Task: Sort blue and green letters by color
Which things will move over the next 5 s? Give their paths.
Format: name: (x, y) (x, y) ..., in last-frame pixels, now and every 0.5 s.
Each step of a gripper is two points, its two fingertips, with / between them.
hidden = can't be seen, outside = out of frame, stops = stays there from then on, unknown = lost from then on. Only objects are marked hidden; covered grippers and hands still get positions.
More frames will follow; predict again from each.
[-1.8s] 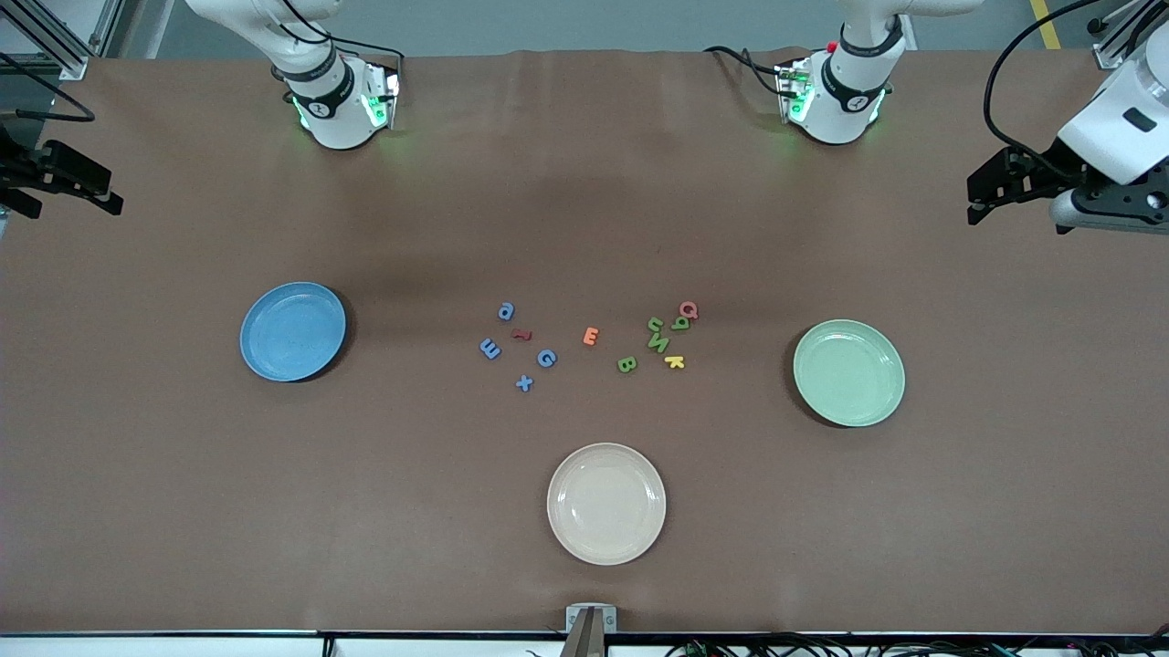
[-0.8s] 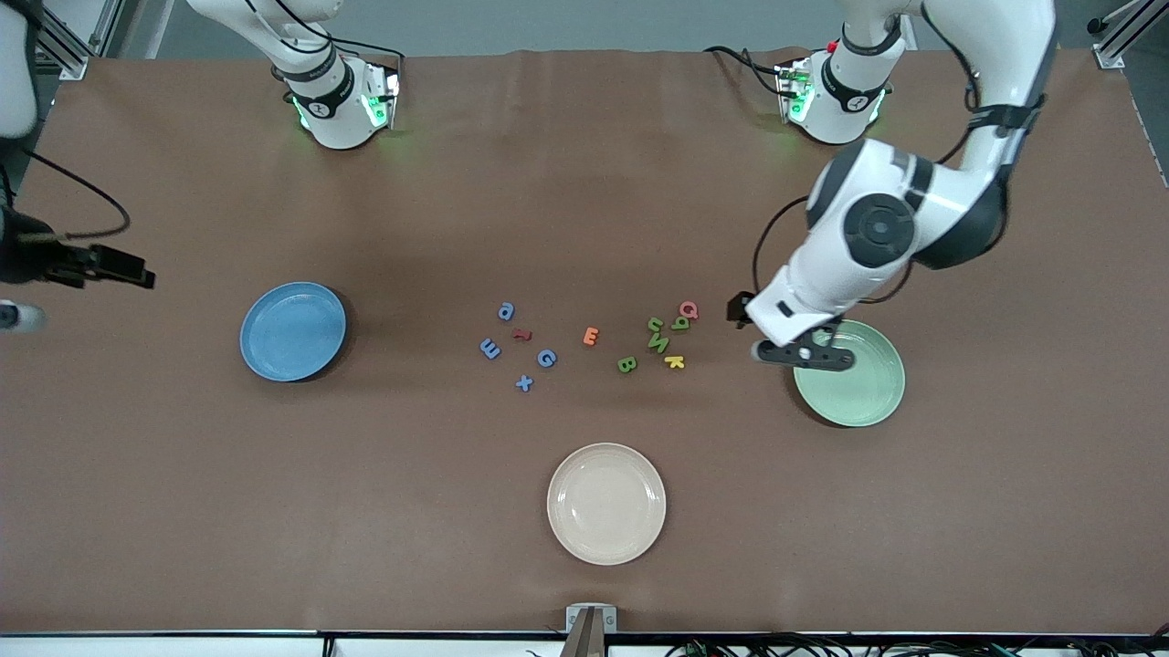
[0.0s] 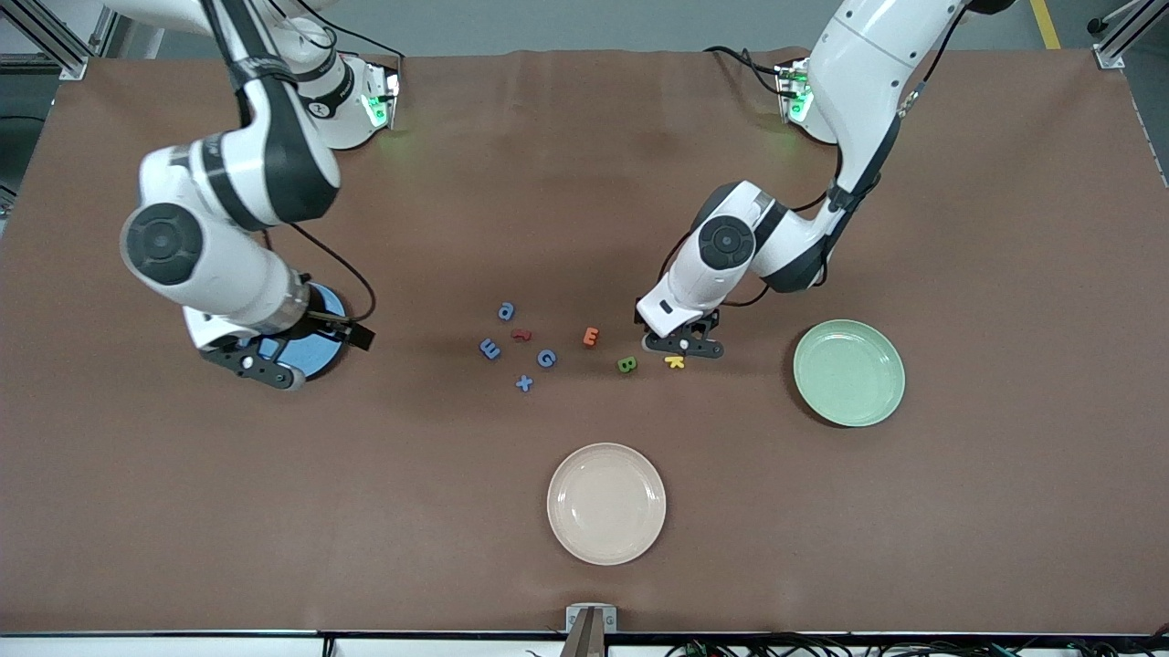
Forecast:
blue letter E: (490, 349) (490, 349) (490, 349) (490, 349) (490, 349) hidden hidden hidden hidden (319, 315) (320, 316)
robot's left gripper: (646, 327)/(680, 332) (637, 334)/(667, 339) (641, 338)/(670, 343) (648, 342)/(663, 345) (655, 349)/(672, 350) (778, 359)/(797, 358) (849, 339)/(867, 336) (853, 345)/(870, 343) (814, 358)/(863, 352) (714, 329)/(760, 320) (673, 328)/(712, 324)
robot's right gripper: (309, 322)/(362, 342) (387, 324)/(426, 357) (455, 335)/(485, 366) (475, 335)/(500, 365) (481, 339)/(501, 362) (484, 341)/(496, 355) (421, 333)/(438, 347) (334, 299)/(353, 309) (301, 294)/(319, 301) (303, 295)/(323, 303) (289, 291)/(331, 307)

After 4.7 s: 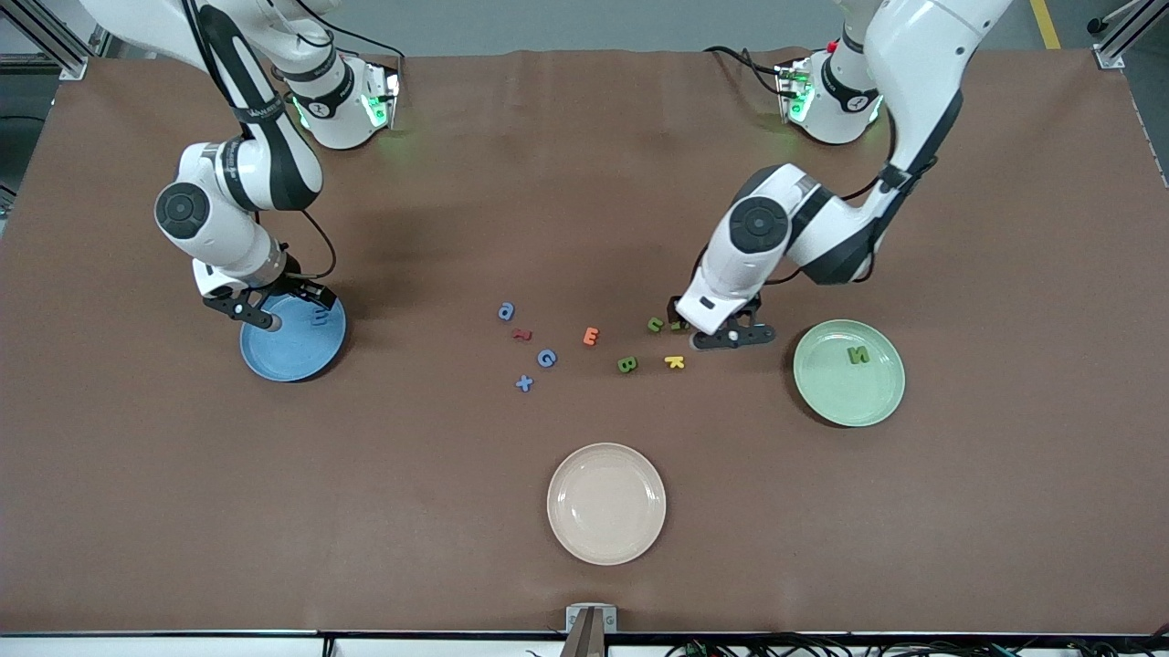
blue lowercase letter g: (506, 312) (506, 312) (506, 312) (506, 312) (506, 312) (506, 312) (506, 312) hidden hidden hidden (274, 314)
green letter S: (681, 323) hidden hidden hidden hidden hidden hidden hidden hidden hidden (844, 361)
robot's left gripper: (684, 324)/(728, 319) (669, 330)/(705, 324) (664, 329)/(698, 322) (663, 329)/(692, 323) (670, 329)/(686, 326) (699, 354)/(717, 350) (796, 371)/(816, 366) (857, 369)/(876, 364) (839, 366)/(860, 362) (793, 370)/(843, 361) (695, 336)/(740, 320)
robot's right gripper: (297, 293)/(327, 305) (299, 294)/(341, 310) (381, 290)/(427, 299) (468, 293)/(513, 301) (488, 303)/(533, 311) (487, 303)/(528, 312) (495, 305)/(523, 311) (500, 306)/(512, 309) (466, 306)/(478, 310) (337, 310)/(351, 310) (274, 308)/(288, 306)

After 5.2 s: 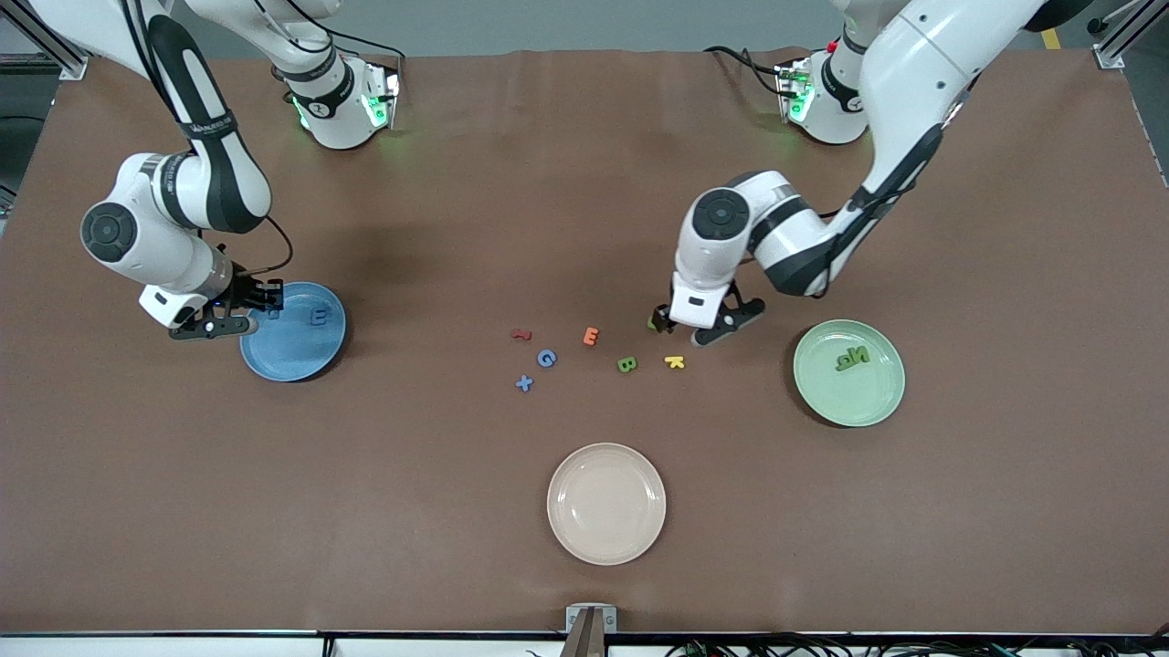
robot's left gripper: (670, 329)/(709, 308) (641, 334)/(666, 305) (648, 338)/(669, 309) (650, 339)/(667, 316) (654, 337)/(661, 328) (652, 346)/(659, 337) (655, 336)/(663, 327) (655, 328)/(664, 320) (702, 372)/(711, 363) (800, 389)/(811, 381) (843, 374)/(856, 365)
robot's right gripper: (264, 307)/(279, 305) (248, 305)/(294, 299) (332, 302)/(379, 304) (430, 300)/(474, 317) (477, 331)/(517, 353) (500, 343)/(540, 366) (506, 351)/(542, 371) (513, 360)/(544, 377) (513, 364)/(540, 379) (511, 373)/(536, 386) (517, 380)/(529, 386)

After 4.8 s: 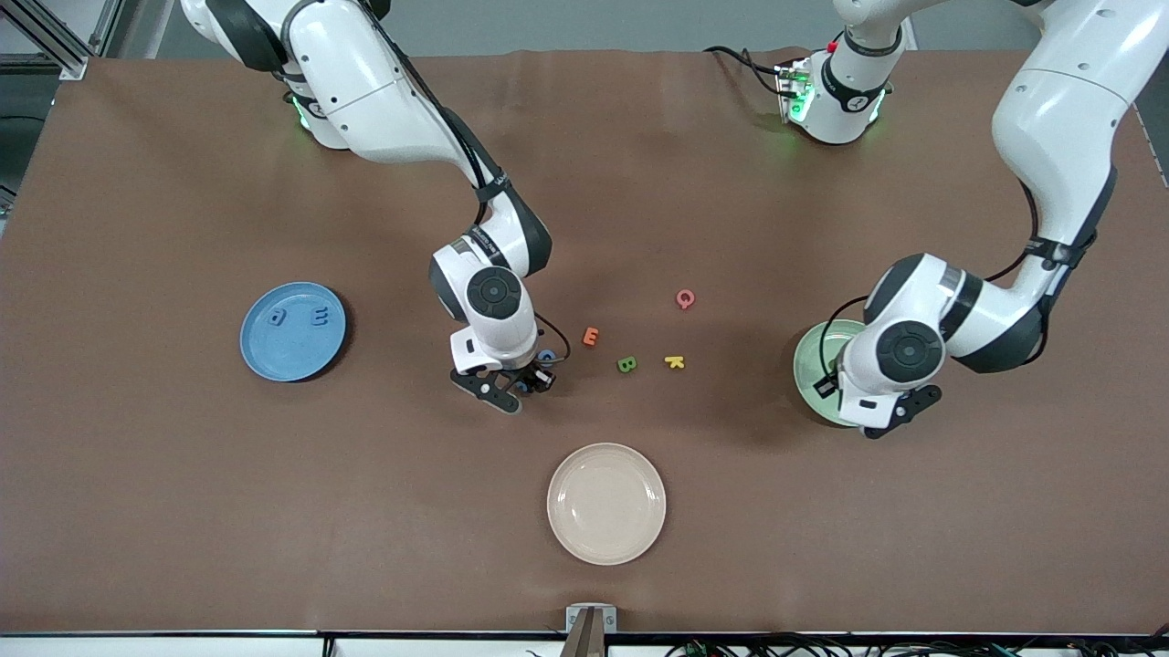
blue letter x: (521, 383) hidden hidden hidden hidden (289, 325) stops
robot's left gripper: (837, 377)/(848, 370) (820, 380)/(854, 360) (736, 383)/(779, 356) (649, 376)/(691, 357) (614, 376)/(649, 360) (616, 377)/(643, 363) (618, 374)/(633, 366) (623, 383)/(638, 375) (708, 407)/(725, 399) (805, 394)/(822, 387) (819, 381)/(837, 376)
robot's right gripper: (515, 378)/(532, 387) (514, 382)/(525, 388) (445, 396)/(457, 400) (337, 369)/(351, 370) (292, 332)/(305, 332) (263, 320)/(288, 318) (261, 320)/(308, 319) (349, 316)/(395, 325) (459, 305)/(503, 327) (526, 330)/(565, 355) (528, 334)/(564, 358)

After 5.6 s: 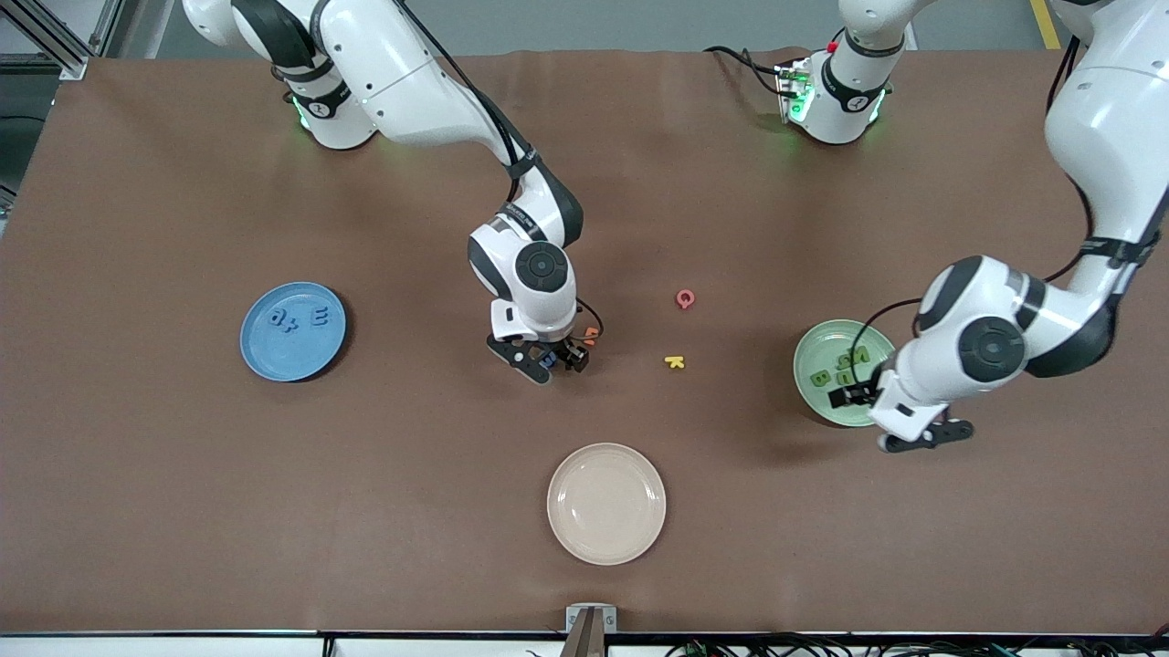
round blue letter G: (546, 358) (546, 358) (546, 358) (546, 360) hidden hidden hidden hidden (320, 317) (329, 323) (329, 325)
robot's left gripper: (840, 401)/(886, 391) (928, 440)/(988, 431) (906, 453)/(973, 449) (911, 440)/(979, 429) (1003, 342)/(1081, 333) (1006, 283)/(1086, 276) (1003, 279)/(1084, 276) stops
robot's right gripper: (538, 343)/(569, 364) (546, 349)/(568, 365) (546, 353)/(565, 366) (535, 353)/(563, 371) (541, 359)/(560, 371) (498, 362)/(513, 371) (357, 344)/(377, 349) (284, 312)/(302, 314) (299, 313)/(320, 314) (281, 312)/(328, 316) (255, 320)/(305, 320)

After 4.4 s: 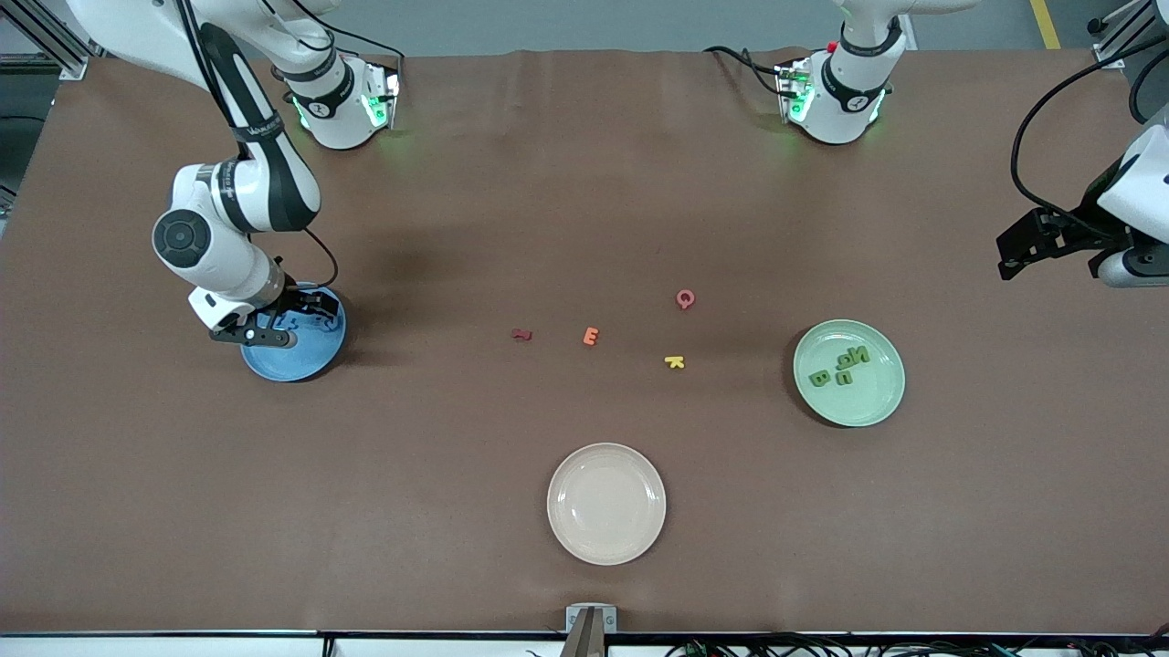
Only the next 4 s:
robot's left gripper: (1005, 275)/(1088, 272) (1001, 275)/(1083, 273) (997, 280)/(1079, 279) (989, 287)/(1070, 287) (985, 290)/(1067, 290) (982, 291)/(1063, 291) (972, 288)/(1052, 289) (950, 271)/(1027, 274) (958, 258)/(1036, 260)
robot's right gripper: (282, 312)/(328, 315) (267, 319)/(316, 320) (196, 311)/(254, 311) (109, 290)/(182, 290) (90, 298)/(163, 296) (73, 298)/(148, 297) (61, 285)/(133, 282) (57, 260)/(131, 257) (58, 246)/(132, 243)

